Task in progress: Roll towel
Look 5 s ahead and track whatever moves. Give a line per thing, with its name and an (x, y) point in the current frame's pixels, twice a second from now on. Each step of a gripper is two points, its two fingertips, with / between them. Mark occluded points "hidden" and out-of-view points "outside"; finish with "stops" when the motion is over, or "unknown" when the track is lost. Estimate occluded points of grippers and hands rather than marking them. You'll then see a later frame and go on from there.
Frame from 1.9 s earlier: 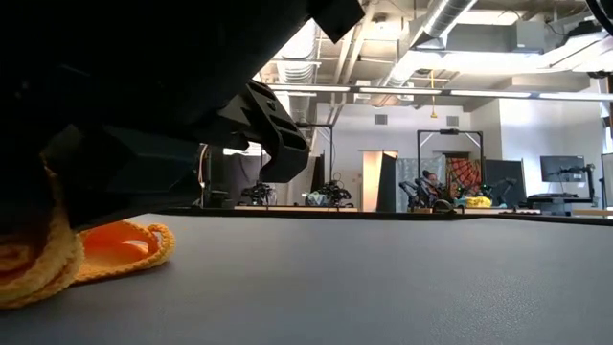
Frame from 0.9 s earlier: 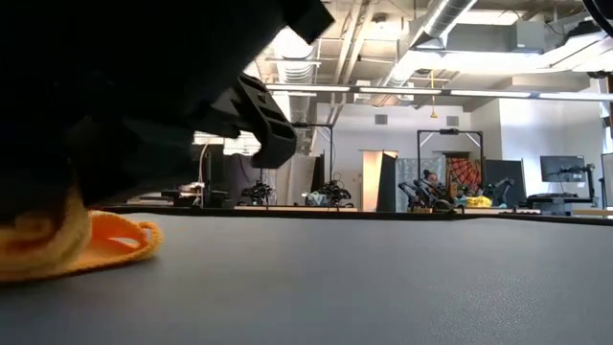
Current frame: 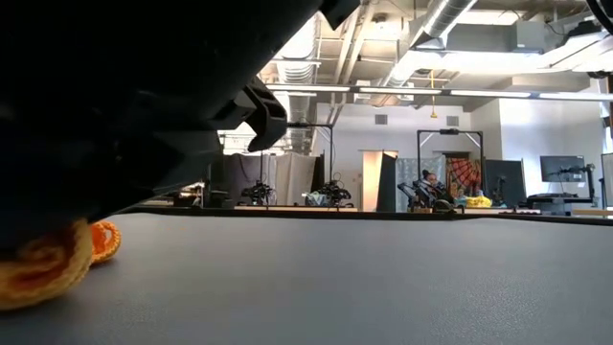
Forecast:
orange towel: (44, 261) (44, 261) (47, 248) (55, 216) (63, 185) (31, 200) (17, 198) hidden hidden hidden hidden
right gripper: (5, 257)/(29, 247) (5, 257)/(29, 247) (8, 249)/(32, 239) (15, 229)/(39, 220) (22, 210)/(46, 200) outside outside (14, 184)/(79, 179) outside outside outside

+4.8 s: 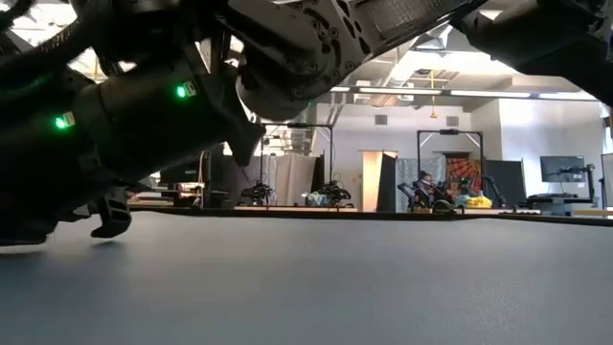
orange towel: hidden (53, 199) (40, 233) (37, 232) (35, 232) (39, 233) (42, 233) (43, 232) (44, 232) (44, 222) (45, 209)
right gripper: outside (107, 199)/(123, 203) (132, 246)/(140, 250) outside outside outside (1, 221)/(21, 216) (3, 217)/(27, 216) (4, 213)/(32, 216) (3, 197)/(26, 200) (0, 178)/(16, 181)

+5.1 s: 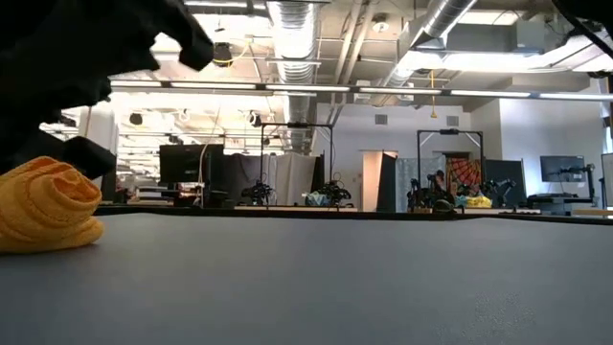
orange towel: (45, 207) (49, 215) (53, 225) (56, 227) (59, 226) (66, 219) (80, 211) (125, 192) (129, 200) (134, 205) (138, 206)
left gripper: (19, 206)/(29, 196) (20, 215)/(32, 206) (19, 226)/(34, 216) (20, 227)/(34, 218) (25, 227)/(40, 218) (41, 222)/(59, 214) (68, 214)/(87, 205) (129, 199)/(145, 190) (129, 202)/(145, 194) (135, 206)/(155, 197) (153, 194)/(169, 180)
right gripper: (0, 174)/(14, 177) (4, 198)/(35, 197) (10, 230)/(53, 222) (11, 234)/(53, 226) (18, 231)/(66, 220) (75, 179)/(140, 166) (217, 43)/(243, 48) (323, 13)/(334, 17) (332, 4)/(340, 7) (318, 14)/(335, 22) (307, 37)/(330, 46)

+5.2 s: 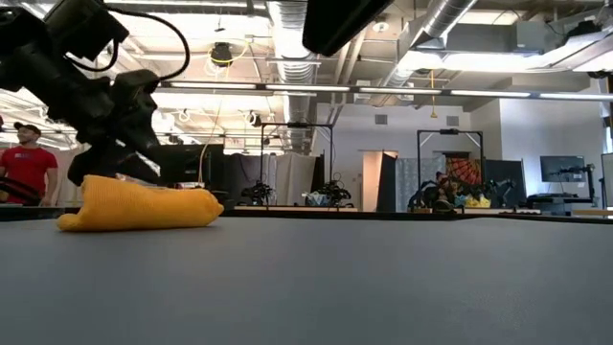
left gripper: (163, 185)/(174, 169) (186, 178)/(194, 160) (198, 203)/(206, 195) (196, 214)/(204, 211) (182, 199)/(193, 193) (168, 203)/(179, 198) (206, 123)/(206, 109) (206, 85)/(202, 68) (183, 85)/(176, 68) (163, 89)/(154, 71) (161, 93)/(152, 74)
right gripper: (306, 48)/(329, 56) (294, 69)/(313, 74) (303, 83)/(316, 88) (311, 89)/(320, 92) (324, 47)/(332, 50) (362, 50)/(367, 54) (385, 74)/(388, 80) (412, 87)/(414, 95) (438, 105)/(440, 113) (458, 122)/(460, 130) (459, 128)/(461, 136)

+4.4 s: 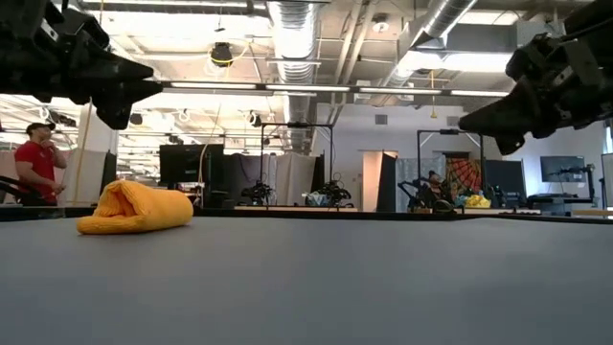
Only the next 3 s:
left gripper: (164, 88)/(154, 70) (162, 92)/(152, 73) (160, 96)/(150, 76) stops
right gripper: (458, 121)/(460, 128) (459, 127)/(461, 135) (460, 134)/(462, 142) (462, 140)/(464, 149) stops

